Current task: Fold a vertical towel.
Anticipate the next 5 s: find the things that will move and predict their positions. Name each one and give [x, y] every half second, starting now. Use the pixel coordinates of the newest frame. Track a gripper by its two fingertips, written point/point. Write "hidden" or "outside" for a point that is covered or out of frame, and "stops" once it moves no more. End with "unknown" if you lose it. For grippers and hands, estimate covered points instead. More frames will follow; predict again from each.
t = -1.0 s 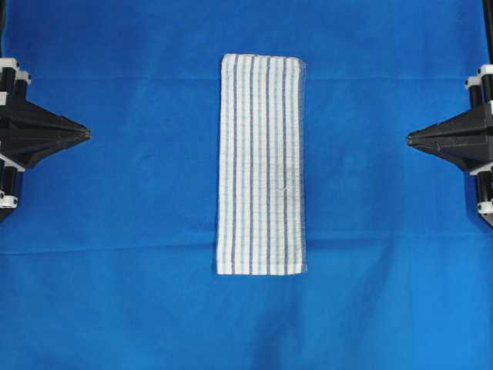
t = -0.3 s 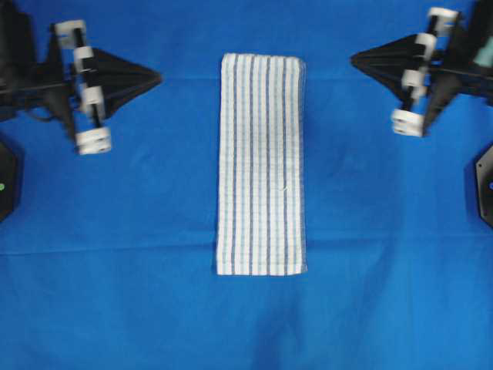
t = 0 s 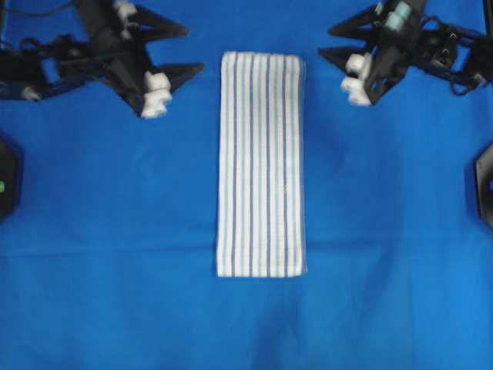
blue-and-white striped towel: [261, 164] [261, 164] [261, 163] [262, 159] [263, 155] [265, 153] [267, 152] [268, 163] [267, 170] stops
robot's left gripper: [186, 31]/[205, 72] [218, 35]/[239, 70] [221, 39]/[238, 66] [231, 56]/[235, 63] [231, 24]/[236, 31] [230, 6]/[235, 14] [232, 51]/[235, 61] [232, 143]/[232, 153] [233, 183]/[232, 193] [238, 188]/[238, 204] [240, 186]/[237, 222]
robot's right gripper: [315, 61]/[335, 25] [296, 71]/[316, 39] [293, 69]/[311, 42] [296, 64]/[304, 51] [301, 27]/[310, 15] [301, 9]/outside [303, 39]/[311, 23] [310, 140]/[313, 122] [309, 188]/[311, 172] [308, 191]/[310, 175] [305, 225]/[306, 181]

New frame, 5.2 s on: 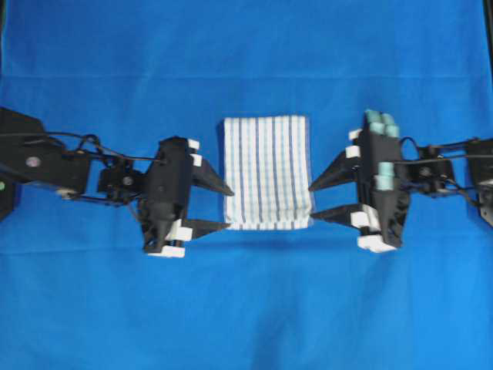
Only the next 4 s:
robot's left gripper: [234, 191]/[229, 230] [192, 164]/[185, 210] [94, 126]/[88, 175] [64, 133]/[59, 176] stops
robot's right gripper: [312, 229]/[311, 182] [355, 200]/[350, 144] [419, 159]/[418, 102] [424, 166]/[424, 118] stops

